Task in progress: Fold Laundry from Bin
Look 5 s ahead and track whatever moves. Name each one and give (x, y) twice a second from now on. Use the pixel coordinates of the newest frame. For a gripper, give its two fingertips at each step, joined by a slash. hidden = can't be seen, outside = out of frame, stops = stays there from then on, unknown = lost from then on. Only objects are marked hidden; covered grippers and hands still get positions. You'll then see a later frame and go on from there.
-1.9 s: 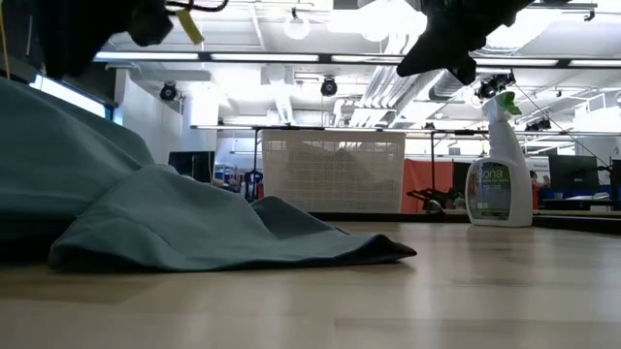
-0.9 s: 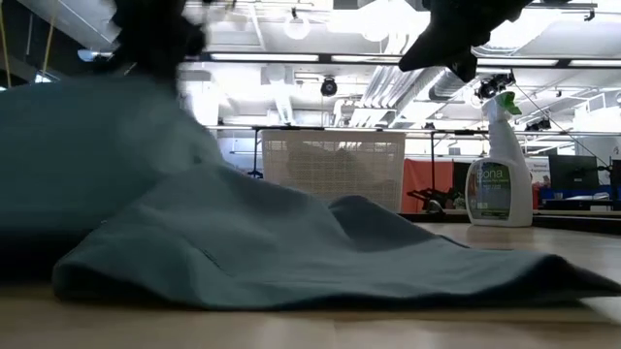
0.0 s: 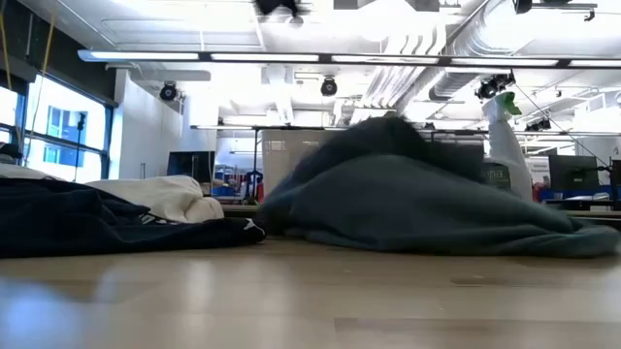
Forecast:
grey-green trousers: (408, 197) (403, 194) (403, 194) (403, 194) (400, 192) (412, 169) (408, 158) (342, 194) (327, 199) (325, 199) (357, 181)
robot's left gripper: (307, 17)/(306, 12) (359, 23)/(360, 8) (274, 153)/(282, 151) (299, 165)/(315, 154) (328, 199)/(346, 176) (360, 100)/(360, 100) outside (263, 94)/(260, 89) (229, 98)/(231, 92) (291, 148)/(313, 122) (370, 97)/(377, 63)

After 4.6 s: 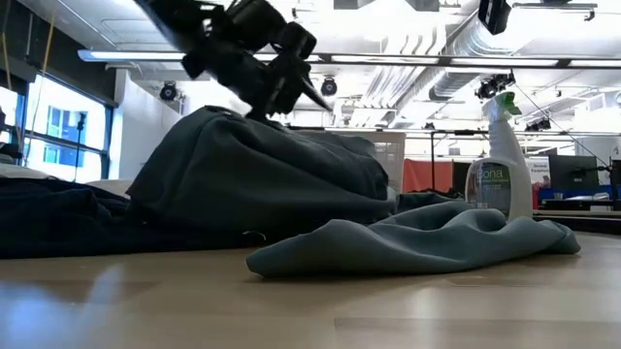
grey-green trousers: (325, 199) (365, 177) (404, 155) (381, 143) (377, 152) (383, 158) (399, 163) (432, 166) (464, 169) (477, 170) (485, 170)
robot's left gripper: (309, 144)/(328, 114) (398, 41)/(400, 10) outside outside outside outside outside (264, 46)/(258, 26) (375, 72)/(364, 65) (389, 139)/(366, 147) (426, 224)/(398, 246)
robot's right gripper: outside outside outside outside outside outside (447, 9)/(447, 9) (501, 6)/(501, 7) (500, 8)/(500, 8) (493, 11)/(493, 11) (491, 13)/(491, 13)

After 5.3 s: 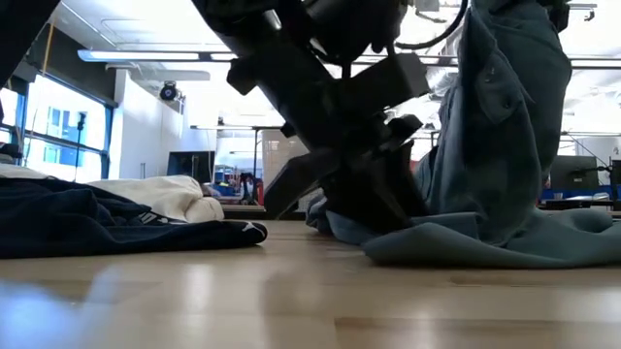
grey-green trousers: (490, 170) (456, 153) (417, 142) (385, 139) (358, 129) (378, 121) (412, 141) (406, 141) (403, 149) (399, 149) (399, 146)
robot's left gripper: (429, 235)/(418, 248) (363, 78)/(363, 78) outside outside outside outside outside (269, 116)/(269, 116) (228, 140)/(223, 142) (222, 79)/(216, 73) (178, 207)/(173, 205)
robot's right gripper: (490, 14)/(490, 14) outside outside outside outside outside outside outside outside (370, 5)/(370, 5) outside

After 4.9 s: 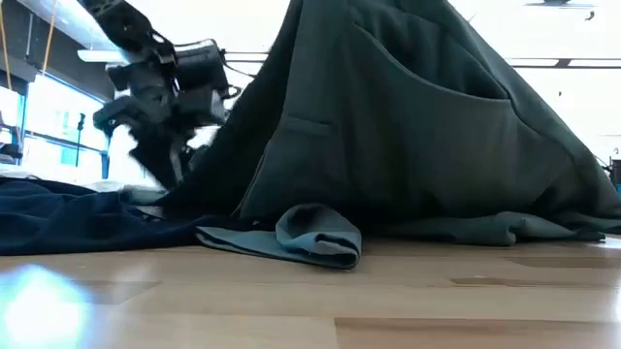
grey-green trousers: (403, 145) (383, 150) (368, 147) (353, 143) (321, 130) (283, 126) (270, 124) (260, 125) (249, 126) (247, 120) (282, 122)
robot's left gripper: (191, 199)/(185, 197) (231, 84)/(230, 83) (296, 8)/outside (305, 4)/outside outside outside outside outside outside outside outside
robot's right gripper: outside (316, 19)/(316, 19) (302, 12)/(302, 12) (301, 8)/(301, 9) outside/(359, 6) (424, 115)/(432, 123) (516, 239)/(523, 238) (426, 146)/(429, 148) (342, 200)/(362, 211) (339, 219)/(342, 219) (399, 23)/(400, 23)

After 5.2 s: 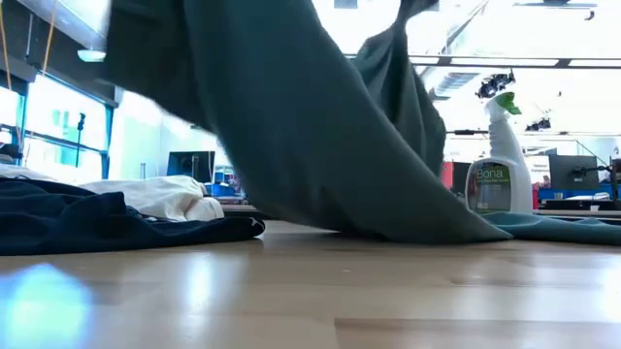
grey-green trousers: (306, 126) (219, 133) (184, 136) (204, 132) (268, 114) (340, 97) (297, 106) (235, 131) (221, 133) (206, 133) (167, 168)
robot's right gripper: (395, 25)/(396, 25) (380, 140)/(388, 139) (492, 133)/(462, 148) (487, 249)/(468, 247) (496, 94)/(495, 94) outside outside outside outside (388, 85)/(388, 85) (433, 176)/(433, 176)

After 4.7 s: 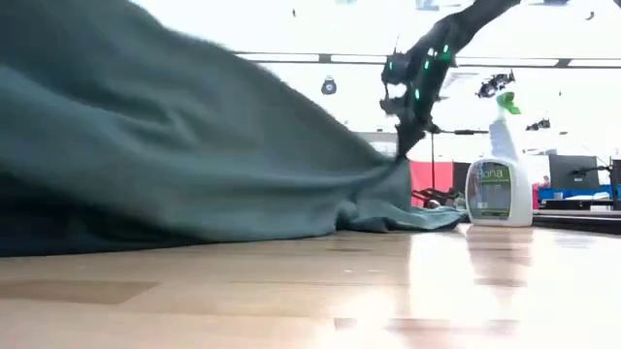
grey-green trousers: (170, 150) (165, 179) (184, 184) (179, 189) (172, 194) (170, 196) (170, 196) (178, 197) (240, 202) (257, 202) (257, 202)
robot's left gripper: outside outside (15, 108)/(15, 108) (57, 107)/(57, 107) outside outside (47, 124)/(73, 120) (74, 174)/(92, 175) (98, 161)/(101, 166) (132, 57)/(134, 43) (103, 52)/(101, 33)
robot's right gripper: (398, 155)/(398, 155) (430, 162)/(430, 162) (383, 137)/(385, 137) (381, 142)/(391, 142) (355, 110)/(363, 115) (337, 90)/(340, 102) (320, 160)/(326, 167) (358, 225)/(359, 226) (430, 162)/(430, 162) (299, 123)/(312, 145) (322, 228)/(325, 233)

